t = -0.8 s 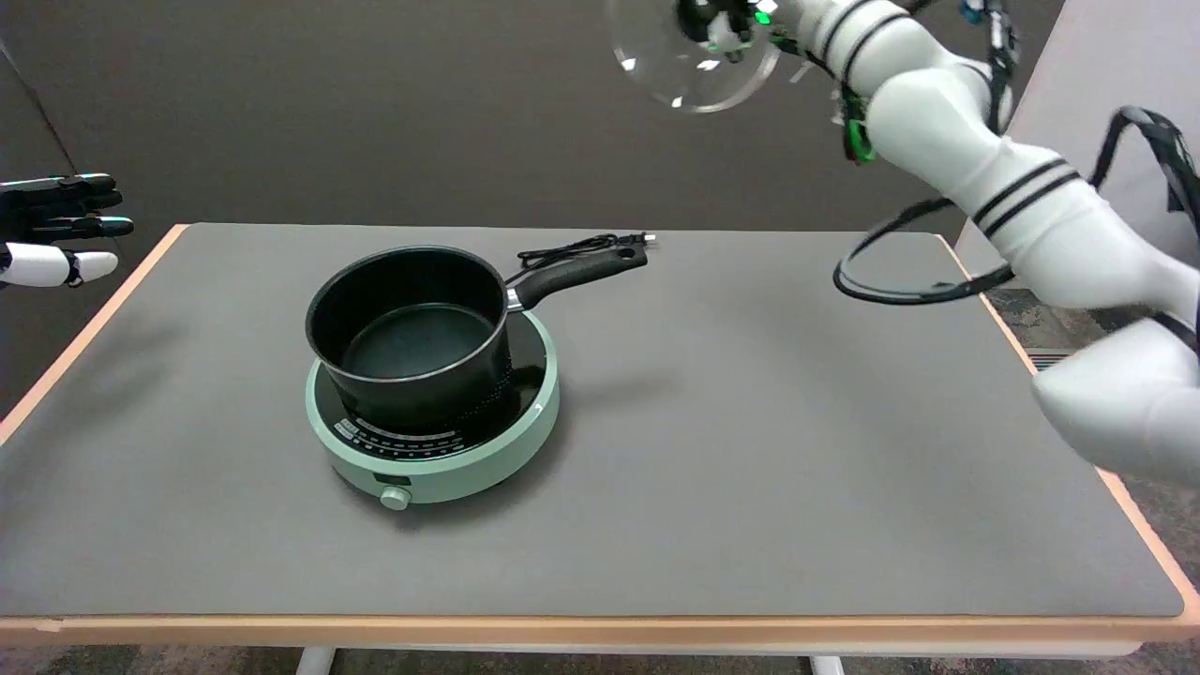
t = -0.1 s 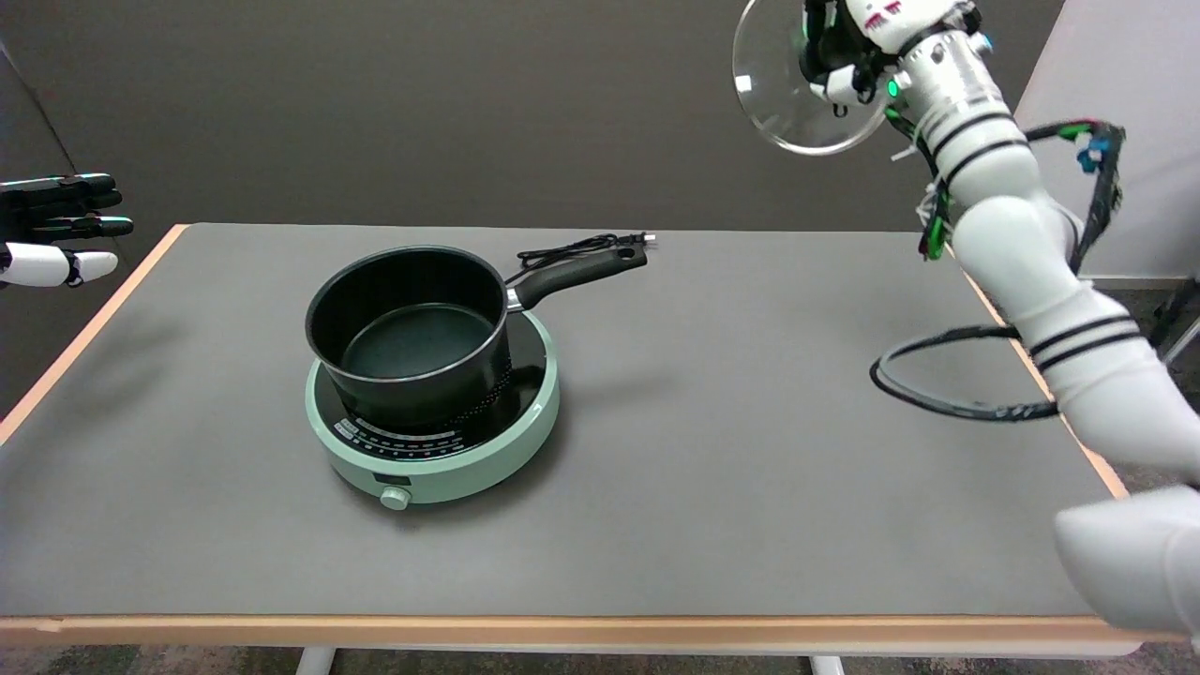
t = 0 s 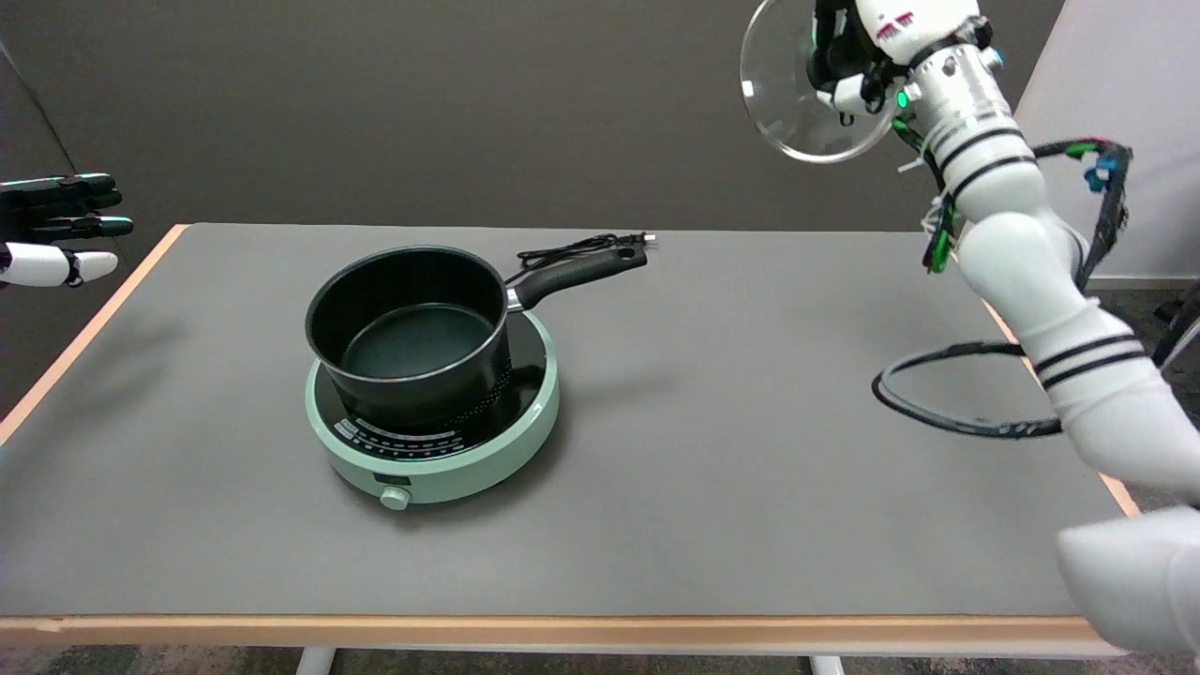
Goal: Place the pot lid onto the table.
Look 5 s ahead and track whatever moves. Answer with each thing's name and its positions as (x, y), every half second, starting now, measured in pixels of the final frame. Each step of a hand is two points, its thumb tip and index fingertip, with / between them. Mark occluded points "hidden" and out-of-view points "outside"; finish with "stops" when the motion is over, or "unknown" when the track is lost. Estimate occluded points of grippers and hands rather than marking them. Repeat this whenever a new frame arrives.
glass pot lid with black knob: (821, 73) (832, 114) (840, 154) (820, 178) (794, 203) (775, 203) (765, 186) (761, 165) (778, 143) (780, 138) (767, 172)
right robot hand: (819, 96)/(812, 67) (825, 133)/(825, 106) (829, 163)/(832, 139) (806, 181)/(814, 157) (780, 203)/(788, 180) (770, 201)/(778, 178) (771, 179)/(780, 159) (779, 156)/(788, 138) (799, 132)/(808, 116) (802, 127)/(809, 110) (775, 161)/(784, 142)

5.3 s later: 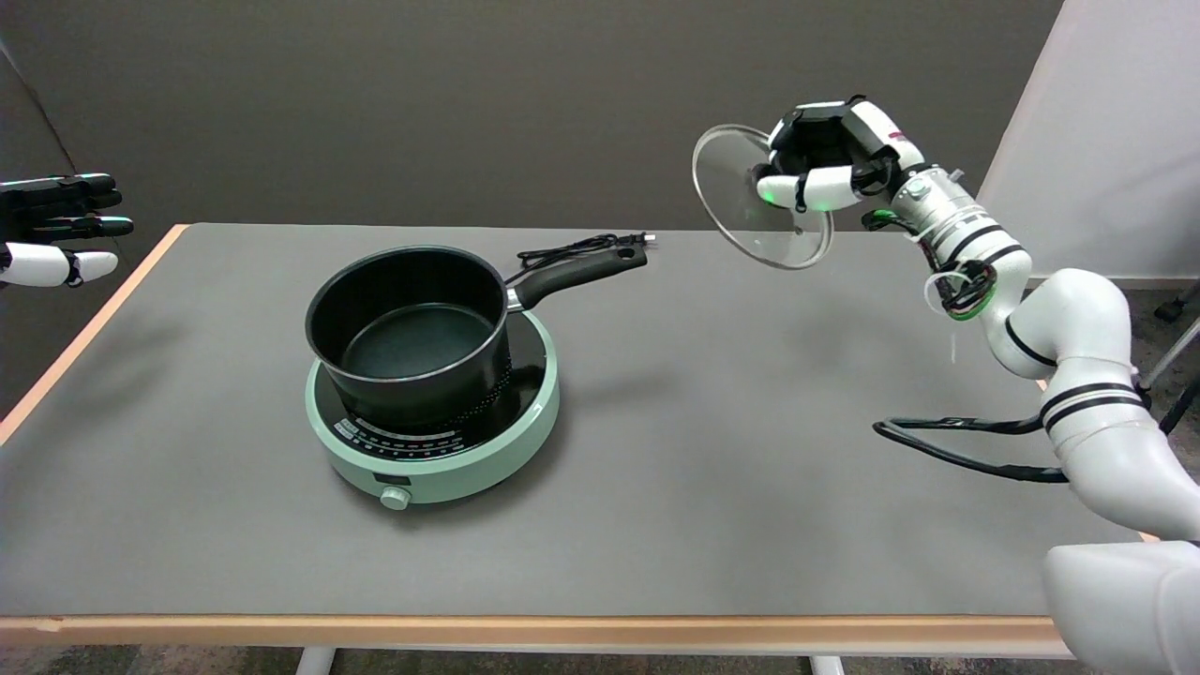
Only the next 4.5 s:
glass pot lid with black knob: (763, 197) (771, 223) (766, 253) (762, 282) (754, 299) (745, 303) (739, 308) (741, 315) stops
right robot hand: (759, 188)/(769, 167) (754, 221)/(762, 200) (748, 252)/(749, 232) (741, 279)/(740, 256) (736, 295)/(733, 270) (730, 300)/(722, 268) (725, 301)/(716, 269) (724, 296)/(712, 272) (721, 289)/(709, 259) (708, 261)/(698, 195)

